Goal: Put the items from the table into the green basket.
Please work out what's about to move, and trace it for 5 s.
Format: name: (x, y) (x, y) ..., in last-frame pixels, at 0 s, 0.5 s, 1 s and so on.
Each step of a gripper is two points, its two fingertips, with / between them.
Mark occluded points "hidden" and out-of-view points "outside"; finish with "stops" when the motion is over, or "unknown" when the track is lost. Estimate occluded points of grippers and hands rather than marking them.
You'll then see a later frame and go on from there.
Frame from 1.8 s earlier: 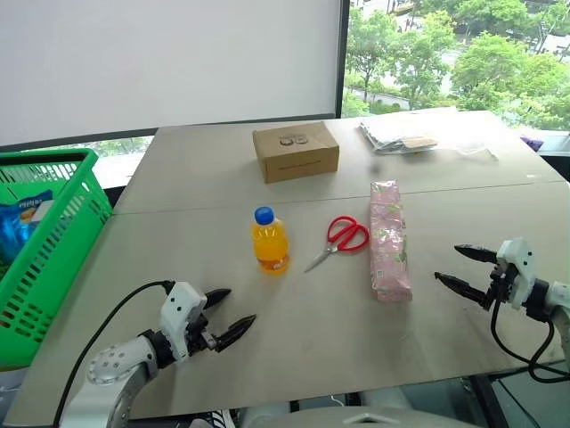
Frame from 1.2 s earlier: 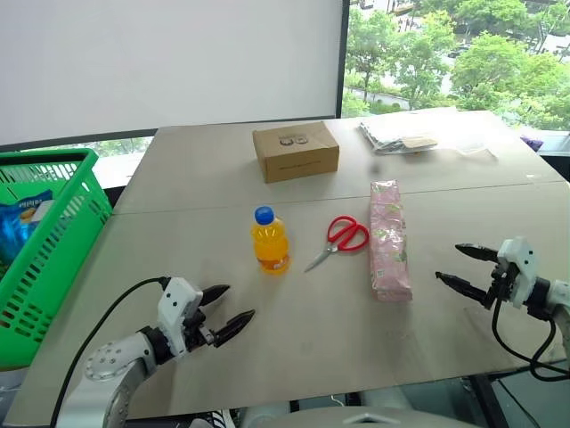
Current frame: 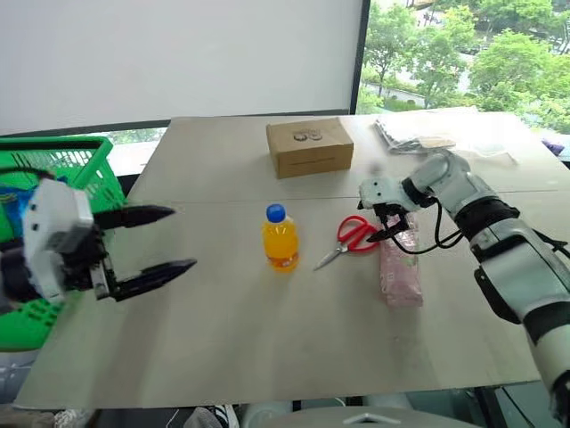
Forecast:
red-handled scissors: (350, 241) (354, 242) (351, 242) (347, 233) (419, 184) (470, 183) (479, 213) (473, 212) (466, 211) (456, 206) (454, 205)
orange drink bottle with blue cap: (281, 240) (286, 238) (285, 237) (285, 237) (282, 238) (277, 239) (284, 237) (311, 229) (319, 227) (315, 226) (238, 187)
long pink package: (399, 243) (405, 246) (404, 245) (404, 245) (402, 244) (397, 242) (398, 242) (395, 242) (390, 241) (382, 239) (380, 238)
left gripper: (176, 210)/(198, 261) (177, 171)/(199, 236) (184, 181)/(203, 245) (187, 183)/(205, 247) (198, 179)/(214, 241) (198, 193)/(216, 242) (209, 218)/(234, 252) (257, 220)/(280, 249) (297, 218)/(315, 244) (307, 218)/(320, 241) (226, 186)/(245, 203)
right gripper: (358, 208)/(366, 241) (361, 219)/(368, 249) (364, 230)/(368, 246) (362, 226)/(363, 238) (437, 181)/(431, 195) (465, 168)/(453, 189) (415, 207)/(403, 237) (398, 216)/(389, 254) (395, 228)/(385, 269) (408, 238)/(394, 276) (397, 219)/(382, 257)

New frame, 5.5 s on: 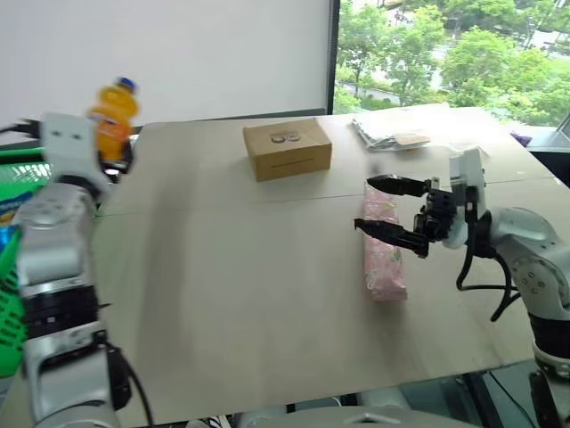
red-handled scissors: (459, 206) hidden (481, 216) (460, 209) (447, 205) (445, 203) (443, 203) (448, 205) (453, 207) (484, 218) hidden
long pink package: (384, 239) (410, 249) (405, 247) (381, 241) (368, 236) (331, 194) (290, 179) (283, 192) (191, 149) (17, 56) (9, 156)
left gripper: (96, 132)/(128, 141) (0, 147)/(23, 153) (128, 154)/(155, 171) (226, 164)/(249, 195) (236, 177)/(254, 211) (265, 177)/(283, 202) (285, 162)/(299, 171) (283, 153)/(296, 155) (191, 124)/(204, 128) outside (9, 160)/(20, 158)
right gripper: (367, 180)/(354, 222) (330, 167)/(321, 211) (361, 183)/(345, 218) (375, 212)/(359, 231) (369, 225)/(358, 234) (337, 199)/(329, 204) (305, 195)/(295, 200) (302, 203)/(283, 221) (320, 195)/(299, 228) (330, 169)/(323, 209) (336, 158)/(323, 198)

